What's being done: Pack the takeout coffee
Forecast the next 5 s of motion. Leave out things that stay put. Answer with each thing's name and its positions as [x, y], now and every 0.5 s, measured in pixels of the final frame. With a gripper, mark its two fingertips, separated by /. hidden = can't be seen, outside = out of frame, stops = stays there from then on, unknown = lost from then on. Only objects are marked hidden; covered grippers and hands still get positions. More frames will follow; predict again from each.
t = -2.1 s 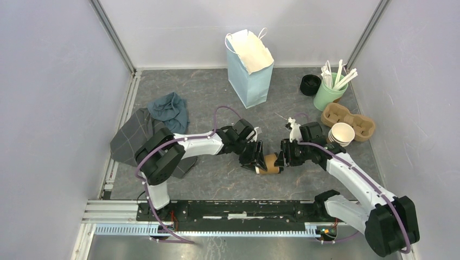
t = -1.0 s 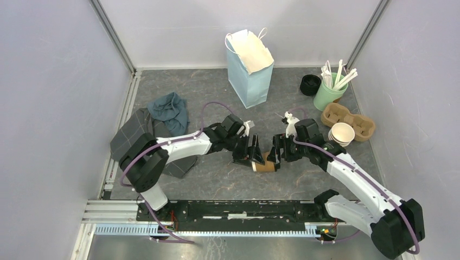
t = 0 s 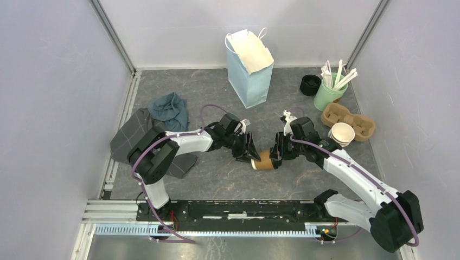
brown coffee cup with black lid: [266, 160] [269, 134] [276, 126] [282, 118] [284, 113] [285, 109] [283, 110] [276, 128] [282, 142] [283, 145] hidden
robot's left gripper: [255, 162]/[261, 160] [255, 162]/[263, 160] [250, 150]/[265, 149] [255, 123]/[271, 122] [244, 137]/[260, 137] [243, 138]/[259, 138] [242, 139]/[258, 139] [229, 143]/[245, 143] [213, 145]/[229, 143] [208, 146]/[224, 144] [203, 148]/[221, 146]
robot's right gripper: [269, 156]/[274, 156] [256, 153]/[261, 152] [278, 125]/[294, 125] [280, 124]/[293, 129] [285, 105]/[297, 107] [289, 103]/[294, 103] [289, 108]/[293, 107] [279, 127]/[282, 125] [277, 145]/[279, 141] [278, 150]/[281, 143] [261, 155]/[271, 140]

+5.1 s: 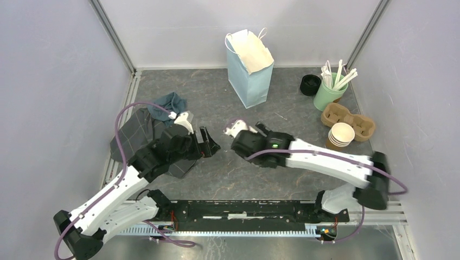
robot's left gripper: [201, 149]/[219, 146] [200, 151]/[218, 147] [210, 131]/[230, 132] [211, 117]/[231, 124] stops
robot's right gripper: [259, 154]/[272, 138] [268, 132]/[288, 125] [284, 88]/[299, 93] [323, 114]/[338, 119] [323, 108]/[333, 113] [326, 106]/[333, 110] [324, 108]/[329, 111] [326, 109]/[329, 112] [329, 108]/[332, 110] [335, 107]/[337, 108] [342, 106]/[343, 107]

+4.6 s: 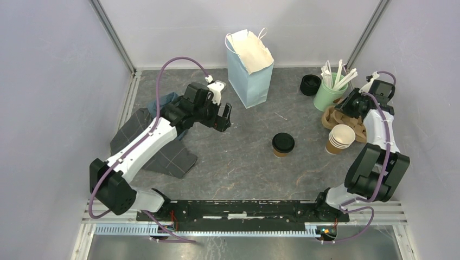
brown cardboard cup carrier: [347, 124] [340, 122] [333, 121] [330, 121] [330, 121] [331, 121] [331, 121] [331, 121] [331, 121] stops
brown cardboard cup carrier: [346, 126] [339, 125] [332, 123] [329, 123] [329, 123] [330, 124] [330, 124] [330, 124] [331, 124] [332, 124] [334, 124]
robot's right gripper: [337, 107]/[338, 108] [342, 101]/[343, 102] [325, 98]/[329, 99] [302, 113]/[312, 113] [306, 118]/[313, 117] [308, 117]/[313, 116] [306, 116]/[311, 114] [308, 114]/[312, 113] [308, 115]/[312, 114] [308, 115]/[312, 114] [313, 116]/[317, 115]

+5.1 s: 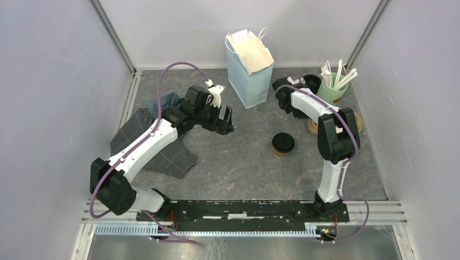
brown cardboard cup carrier: [335, 123] [338, 123] [338, 122] [327, 115] [323, 113] [319, 111] [314, 110] [312, 111] [312, 110] [304, 104] [301, 101]
brown cardboard cup carrier: [335, 124] [338, 124] [338, 124] [328, 119] [324, 117] [322, 118] [320, 119] hidden [310, 121] [298, 122] [291, 124]
robot's right gripper: [313, 117]/[316, 116] [315, 119]/[318, 118] [317, 118]/[317, 118] [324, 103]/[324, 103] [325, 107]/[325, 107] [319, 105]/[319, 105] [321, 101]/[321, 101] [325, 104]/[325, 104] [326, 100]/[326, 100] [312, 85]/[312, 85] [314, 86]/[314, 86]

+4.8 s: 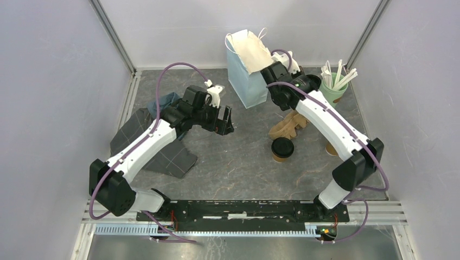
brown cardboard cup carrier: [303, 101] [299, 99] [265, 117] [259, 133] [253, 134] stops
brown cardboard cup carrier: [291, 124] [291, 124] [291, 124] [291, 124] [291, 124] [291, 124] [301, 122] [322, 120] [333, 120] [335, 124] [337, 127]
stack of paper cups: [339, 141] [339, 141] [339, 141] [339, 141] [339, 141] [339, 141] [339, 141] [343, 143] [351, 147] [353, 150] [354, 152]
robot's left gripper: [217, 123]/[233, 130] [219, 115]/[236, 117] [212, 109]/[224, 97] [220, 126]/[227, 107] [225, 129]/[237, 116] [214, 121]/[231, 114] stops
robot's right gripper: [313, 88]/[313, 88] [305, 85]/[305, 85] [262, 104]/[262, 104] [251, 112]/[252, 111] [285, 106]/[305, 108] [285, 121]/[300, 129] [305, 123]/[309, 127] [330, 120]/[332, 125] [335, 116]/[337, 123] [334, 118]/[342, 133] [315, 105]/[331, 116]

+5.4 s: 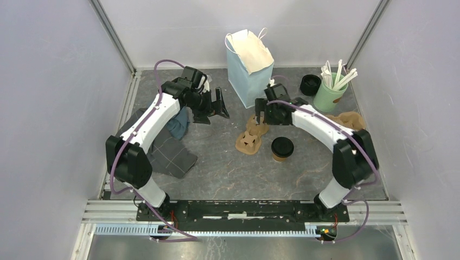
brown cardboard cup carrier: [253, 134] [253, 134] [253, 134] [253, 133] [248, 125] [241, 116] [239, 114] [239, 115] [238, 116] [236, 116] [234, 116]
robot's left gripper: [211, 123]/[228, 117] [209, 123]/[226, 118] [208, 124]/[226, 119] [208, 124]/[225, 119] [210, 116]/[227, 110] [224, 111]/[232, 102] [226, 103]/[232, 94] [228, 98]/[232, 94] [229, 95]/[229, 95] [222, 100]/[222, 100] [217, 102]/[217, 102]
robot's right gripper: [258, 122]/[277, 122] [252, 123]/[270, 127] [251, 120]/[267, 125] [252, 120]/[265, 124] [248, 109]/[261, 112] [242, 100]/[251, 102] [239, 99]/[246, 100] [238, 100]/[245, 100] [237, 98]/[245, 99] [256, 121]/[270, 108] [251, 148]/[255, 131]

